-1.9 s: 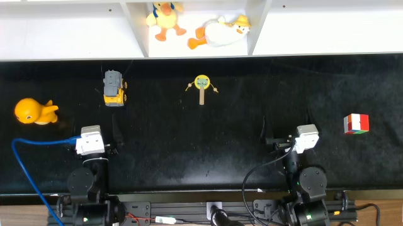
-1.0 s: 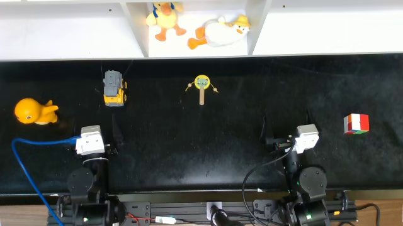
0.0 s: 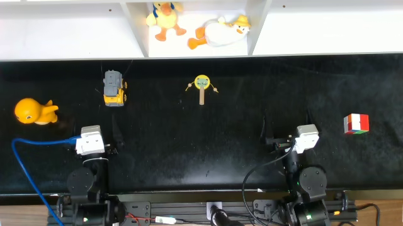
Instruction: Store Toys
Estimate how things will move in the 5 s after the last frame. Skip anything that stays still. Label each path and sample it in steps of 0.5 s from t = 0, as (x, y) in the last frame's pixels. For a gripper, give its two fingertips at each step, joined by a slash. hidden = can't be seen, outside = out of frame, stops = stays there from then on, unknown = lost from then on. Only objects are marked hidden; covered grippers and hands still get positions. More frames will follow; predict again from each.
robot's left gripper: (77, 119)/(113, 115) (81, 120)/(113, 114) (88, 114)/(118, 111) (83, 133)/(112, 124) (39, 154)/(72, 131) (31, 138)/(66, 115) (13, 146)/(46, 118) (2, 156)/(34, 129) (3, 141)/(35, 121) (8, 127)/(41, 113) (14, 119)/(41, 109)

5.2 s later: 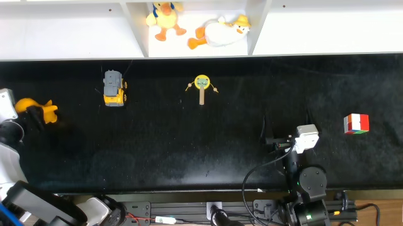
orange rubber dinosaur toy: (35, 112) (34, 111) (35, 96) (35, 80) (36, 65) (36, 60) (41, 54) (41, 50) (36, 42) (31, 35) (30, 34)
robot's left gripper: (20, 117)/(41, 109) (24, 114)/(35, 110) (25, 112)/(30, 110) (20, 96)/(24, 95) (26, 70)/(30, 70) (33, 65)/(37, 64) (29, 56)/(33, 55) (32, 50)/(36, 50) (26, 40)/(30, 40) (22, 38)/(25, 37) (21, 39)/(24, 38)

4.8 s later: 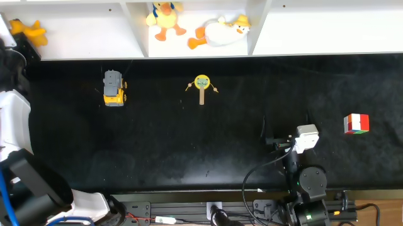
robot's left gripper: (19, 37)/(23, 36) (24, 39)/(27, 38) (26, 38)/(29, 37) (19, 35)/(33, 30) (16, 35)/(38, 27) (11, 35)/(42, 24) (17, 46)/(47, 34) outside/(33, 49) (6, 81)/(41, 65) (37, 83)/(74, 74) (74, 78)/(108, 75)

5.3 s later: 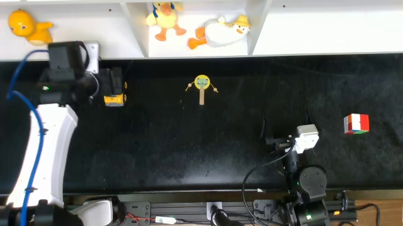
yellow and grey toy truck: (115, 89) (115, 89) (115, 89) (115, 89) (116, 89) (115, 89) (114, 90) (108, 76) (102, 63) (97, 50) (96, 44)
robot's left gripper: (88, 78)/(121, 76) (96, 86)/(127, 83) (102, 89)/(130, 85) (104, 90)/(131, 86) (107, 89)/(128, 86) (109, 88)/(125, 86) (108, 89)/(125, 87) (94, 70)/(113, 68) (89, 57)/(108, 54) (89, 50)/(108, 47) (89, 34)/(108, 32)

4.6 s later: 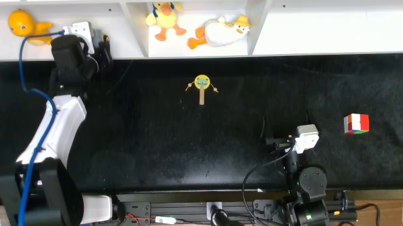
yellow and grey toy truck: (96, 48) (96, 43) (96, 39) (96, 36) stops
robot's left gripper: (89, 46)/(107, 44) (90, 33)/(108, 31) (89, 33)/(107, 32) (85, 32)/(110, 29) (83, 36)/(114, 34) (78, 44)/(111, 41) (72, 59)/(107, 56) (67, 84)/(104, 81) (73, 89)/(109, 85) (77, 90)/(112, 86) (73, 106)/(109, 103)

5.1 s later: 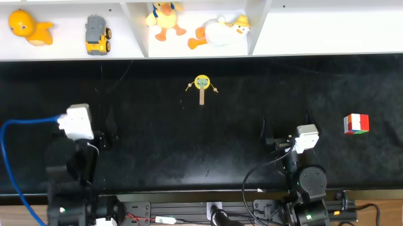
robot's left gripper: (75, 112)/(111, 108) (83, 121)/(115, 116) stops
robot's right gripper: (267, 115)/(302, 111) (267, 115)/(302, 111) (267, 115)/(302, 111) (267, 115)/(302, 111) (267, 115)/(302, 111) (267, 115)/(302, 111) (267, 115)/(302, 111) (267, 115)/(301, 111) (266, 115)/(296, 112) (253, 123)/(283, 116) (246, 102)/(278, 93)

